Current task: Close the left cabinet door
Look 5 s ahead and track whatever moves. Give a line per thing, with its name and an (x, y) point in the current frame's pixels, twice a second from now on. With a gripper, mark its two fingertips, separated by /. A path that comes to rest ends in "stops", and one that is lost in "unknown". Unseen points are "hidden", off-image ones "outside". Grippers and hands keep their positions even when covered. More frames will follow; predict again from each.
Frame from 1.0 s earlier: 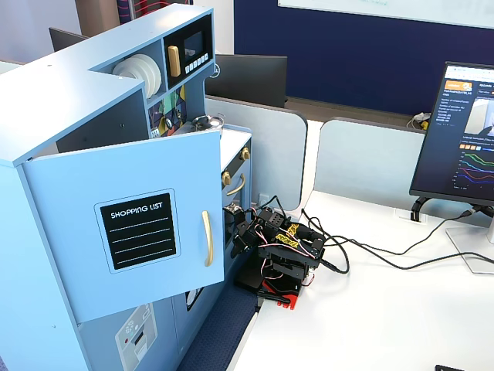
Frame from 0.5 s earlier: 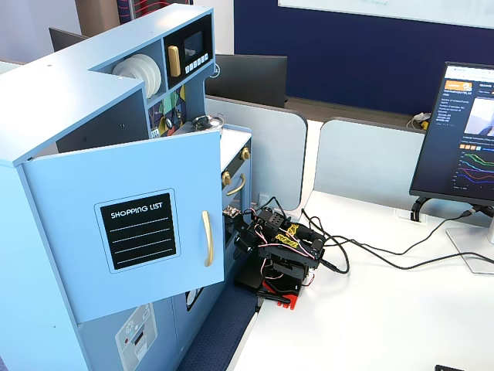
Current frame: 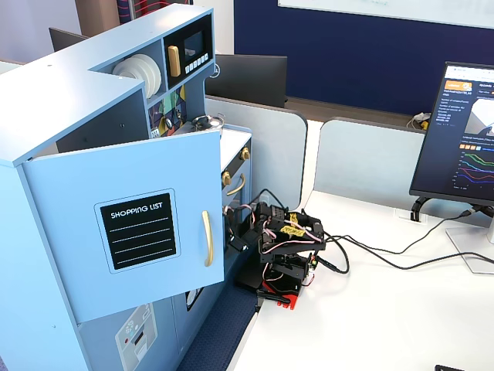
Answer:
blue cabinet door with shopping list: (132, 220) (132, 220) (132, 220) (132, 220) (131, 220) (119, 210) (105, 202) (99, 200) stops
black robot gripper: (225, 257)/(228, 260) (227, 238)/(234, 241) (229, 219)/(240, 222) (234, 233)/(244, 241) (222, 239)/(232, 247) (190, 215)/(197, 224) (164, 190)/(167, 198) (164, 187)/(166, 193) (179, 201)/(183, 206) (200, 222)/(203, 226) (220, 244)/(223, 246)

